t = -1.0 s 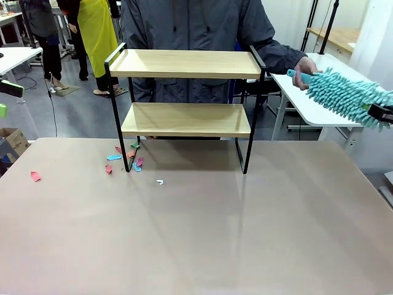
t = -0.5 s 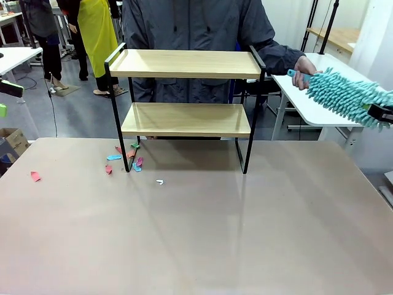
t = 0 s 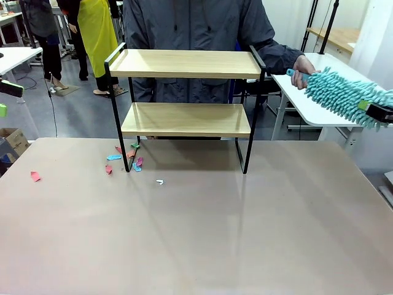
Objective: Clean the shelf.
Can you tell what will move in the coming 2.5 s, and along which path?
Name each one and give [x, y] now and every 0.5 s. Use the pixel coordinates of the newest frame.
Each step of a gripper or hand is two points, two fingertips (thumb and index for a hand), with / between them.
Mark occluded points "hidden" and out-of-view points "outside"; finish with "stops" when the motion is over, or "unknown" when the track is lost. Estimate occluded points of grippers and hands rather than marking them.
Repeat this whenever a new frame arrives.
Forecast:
turquoise microfiber duster: [346, 96] [345, 96] [345, 95] [346, 95] [347, 99] [334, 103]
human hand on the right: [320, 71]/[301, 88] [320, 71]/[301, 87] [320, 71]/[302, 87] [321, 72]/[303, 88] [322, 74]/[304, 90] [304, 88]/[291, 99]
robot's right gripper: [375, 107]/[359, 104] outside/[384, 67] outside outside outside outside

